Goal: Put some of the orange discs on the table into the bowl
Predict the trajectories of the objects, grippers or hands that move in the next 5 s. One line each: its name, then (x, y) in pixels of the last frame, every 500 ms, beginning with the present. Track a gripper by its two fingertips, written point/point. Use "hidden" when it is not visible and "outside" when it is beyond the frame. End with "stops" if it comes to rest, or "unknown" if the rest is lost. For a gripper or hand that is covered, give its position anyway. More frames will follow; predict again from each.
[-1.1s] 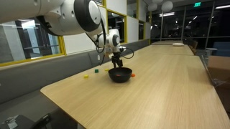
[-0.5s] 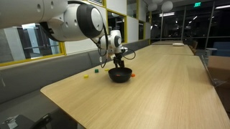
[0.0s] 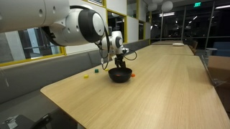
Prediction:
orange disc: hidden hidden hidden hidden hidden hidden (121, 62) (120, 61) (120, 64) (119, 75) (119, 75)
gripper: (124, 72)/(119, 70) (125, 73)/(120, 70) (126, 73)/(121, 70) (126, 72)/(123, 70) (126, 72)/(124, 71) (124, 71)/(122, 70) (123, 64)/(121, 64) (124, 60)/(121, 62) (123, 62)/(120, 64) (122, 64)/(115, 67) (121, 62)/(112, 64)

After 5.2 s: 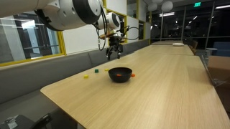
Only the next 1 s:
gripper: (119, 59)/(110, 60) (116, 47)/(107, 49) (121, 36)/(112, 37)

